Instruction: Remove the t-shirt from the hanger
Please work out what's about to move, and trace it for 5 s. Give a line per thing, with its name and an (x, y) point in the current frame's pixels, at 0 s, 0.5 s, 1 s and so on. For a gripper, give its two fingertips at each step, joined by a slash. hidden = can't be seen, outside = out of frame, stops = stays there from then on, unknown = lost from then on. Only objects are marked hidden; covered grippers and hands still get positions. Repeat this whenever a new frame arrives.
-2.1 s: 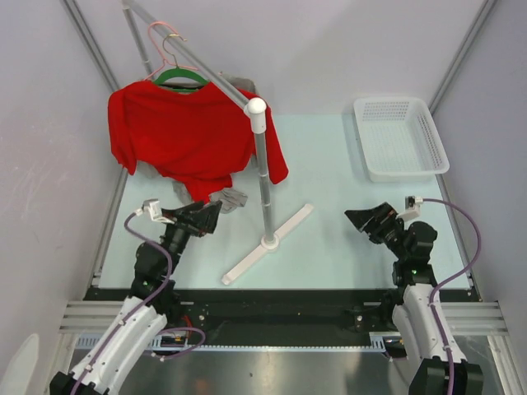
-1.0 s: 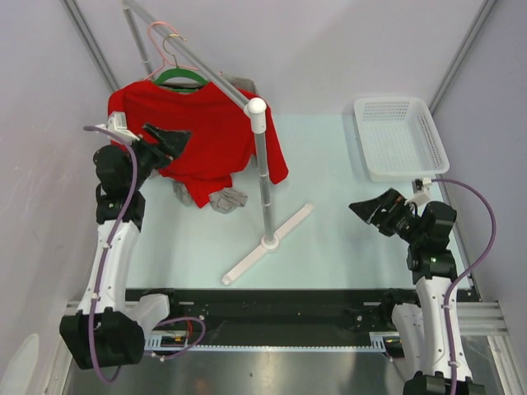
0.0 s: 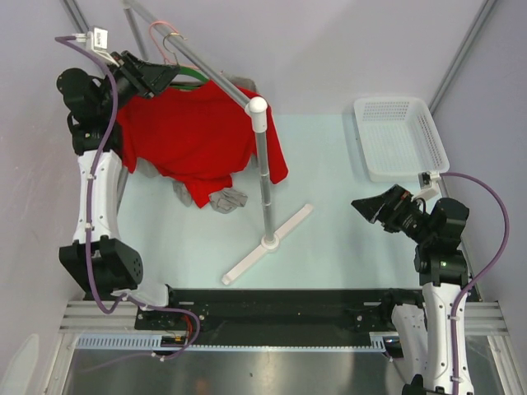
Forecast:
red t-shirt: (197, 136) (196, 136) (198, 135) (199, 135) (199, 136) (194, 133) (205, 175) (236, 199) (250, 205) (251, 207) (254, 207)
green hanger: (184, 81) (183, 82) (184, 80) (186, 80) (188, 82) (182, 77) (190, 138) (245, 165) (270, 172) (274, 174) (275, 176)
robot's left gripper: (169, 66)/(178, 66) (169, 59)/(174, 59) (174, 57)/(177, 57) (180, 53)/(181, 53) (179, 53)/(179, 53) (167, 47)/(167, 47) (173, 111)/(173, 111) (252, 143)/(252, 143) (276, 147)/(276, 147) (281, 150)/(281, 150) (282, 153)/(282, 153)
robot's right gripper: (354, 201)/(369, 208) (353, 202)/(369, 209) (354, 201)/(369, 208) (354, 200)/(369, 208) (354, 200)/(369, 208) (354, 200)/(369, 208) (353, 201)/(370, 207) (335, 189)/(354, 192) (312, 176)/(330, 179) (292, 170)/(311, 177) (287, 162)/(307, 152)

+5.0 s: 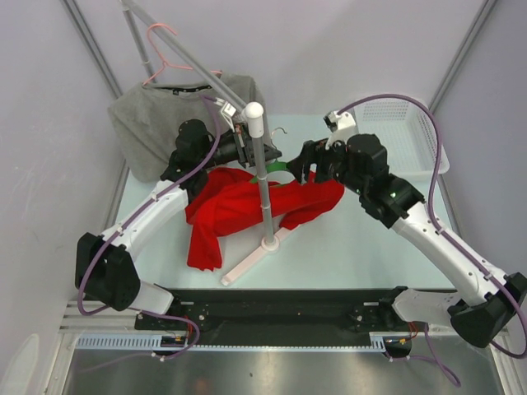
red t-shirt: (254, 207) (254, 208) (254, 208) (267, 203) (272, 205) (271, 208) (264, 213) (259, 217) (260, 214) stops
robot's left gripper: (281, 153)/(281, 153) (282, 157)/(282, 157) (284, 158)/(284, 158) (275, 159)/(282, 162) (266, 159)/(275, 166) (274, 169)/(277, 174) (280, 178)/(280, 179) (276, 178)/(276, 178) (267, 171)/(267, 171) stops
robot's right gripper: (288, 164)/(308, 157) (281, 176)/(288, 164) (280, 179)/(284, 170) (286, 175)/(286, 175) (290, 174)/(290, 174) (286, 182)/(286, 182) (282, 186)/(282, 182) (294, 175)/(309, 166) (297, 172)/(310, 178) (284, 168)/(301, 176) (297, 167)/(299, 168)

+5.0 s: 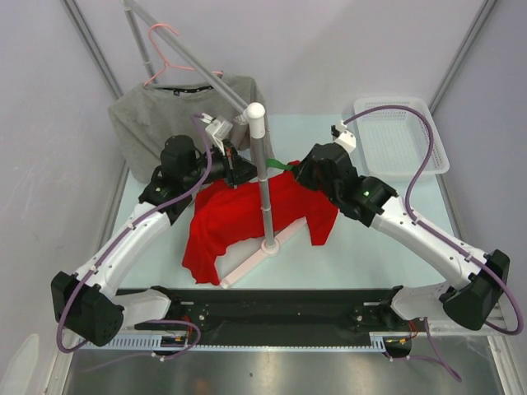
red t-shirt: (257, 214) (263, 206) (263, 205) (260, 210) (260, 207) (262, 205) (265, 206) (268, 207) (281, 211) (269, 211) (261, 216)
green hanger: (267, 174) (269, 172) (270, 173) (270, 174) (269, 171) (268, 170) (265, 169) (262, 167) (263, 144) (263, 143) (269, 149)
robot's left gripper: (264, 170)/(264, 170) (265, 169)/(265, 169) (265, 170)/(265, 170) (265, 170)/(265, 170) (262, 167)/(262, 167) (261, 166)/(261, 166) (251, 161)/(251, 161) (249, 161)/(249, 161) (243, 155)/(243, 155) (241, 153)/(241, 153) (249, 158)/(249, 158)
robot's right gripper: (295, 168)/(298, 169) (338, 166)/(338, 166) (331, 170)/(338, 172) (343, 180)/(358, 180) (334, 191)/(349, 182) (337, 173)/(343, 169) (362, 166)/(362, 166) (364, 203)/(364, 203) (377, 213)/(377, 213) (313, 170)/(332, 176) (310, 164)/(332, 169)

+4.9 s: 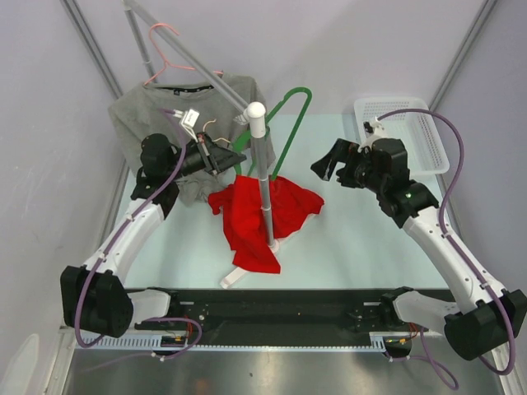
green hanger: (266, 148) (283, 156) (284, 158) (285, 160) (291, 162) (295, 158) (297, 153) (300, 146) (305, 144) (318, 148) (333, 153)
robot's left gripper: (246, 156)/(246, 156) (264, 166)/(264, 166) (264, 167)/(264, 167) (265, 170)/(266, 171) (248, 174)/(260, 176) (232, 222)/(249, 223) (229, 228)/(245, 226) (226, 221)/(244, 217) (229, 214)/(229, 214) (207, 209)/(207, 209) (239, 190)/(239, 190)
robot's right gripper: (312, 166)/(336, 172) (290, 146)/(306, 153) (286, 136)/(299, 146) (291, 138)/(291, 138) (304, 146)/(304, 147) (310, 138)/(310, 139) (317, 134)/(317, 135) (319, 127)/(319, 128) (325, 124)/(325, 125) (341, 120)/(341, 121) (355, 120)/(355, 121)

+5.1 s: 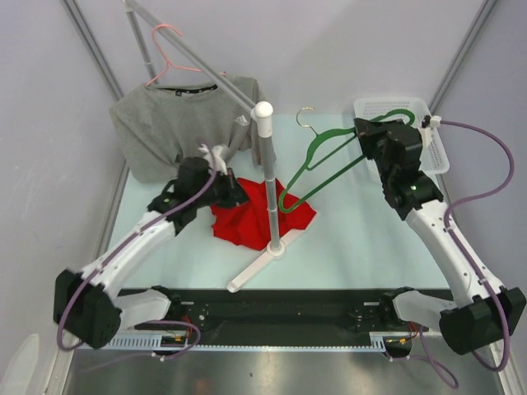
green hanger: (334, 154) (339, 172) (323, 163) (321, 150) (304, 150) (278, 160) (241, 160) (227, 152) (252, 151) (260, 152) (253, 155)
robot's left gripper: (251, 197)/(251, 197) (233, 192)/(254, 194) (245, 199)/(262, 203) (249, 182)/(267, 185) (257, 184)/(273, 188) (258, 188)/(258, 188) (215, 203)/(215, 203) (205, 186)/(205, 186) (226, 180)/(226, 180) (235, 182)/(235, 182) (232, 178)/(241, 186)
robot's right gripper: (358, 121)/(359, 122) (365, 139)/(365, 140) (342, 127)/(342, 128) (337, 111)/(338, 112) (324, 114)/(325, 115) (300, 125)/(300, 128) (322, 126)/(322, 143) (337, 131)/(338, 145) (334, 153)/(340, 164) (333, 159)/(339, 169) (328, 171)/(339, 180)

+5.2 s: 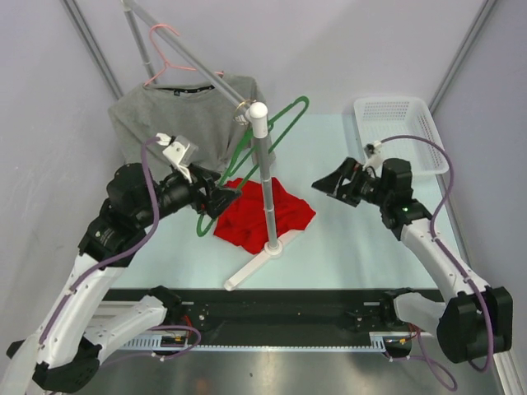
red t-shirt: (261, 214) (261, 214) (259, 214) (260, 208) (295, 184) (377, 139) (404, 119) (420, 104) (408, 130) (399, 151) (399, 151)
green hanger: (250, 156) (245, 156) (256, 155) (252, 158) (240, 161) (240, 161) (242, 162) (244, 163) (246, 162) stops
robot's left gripper: (221, 175)/(240, 190) (174, 178)/(196, 180) (156, 190)/(181, 178) (164, 204)/(187, 189) (151, 206)/(172, 190) (151, 206)/(172, 191) (154, 202)/(177, 188) (155, 201)/(178, 187) (159, 198)/(183, 185) (169, 181)/(195, 168) (160, 137)/(175, 122)
robot's right gripper: (313, 184)/(327, 192) (286, 205)/(308, 209) (276, 209)/(297, 212) (281, 211)/(281, 211) (324, 163)/(324, 163) (405, 105)/(405, 105) (458, 66)/(458, 66) (467, 47)/(467, 47) (434, 75)/(442, 100) (382, 121)/(399, 142) (340, 162)/(359, 177)

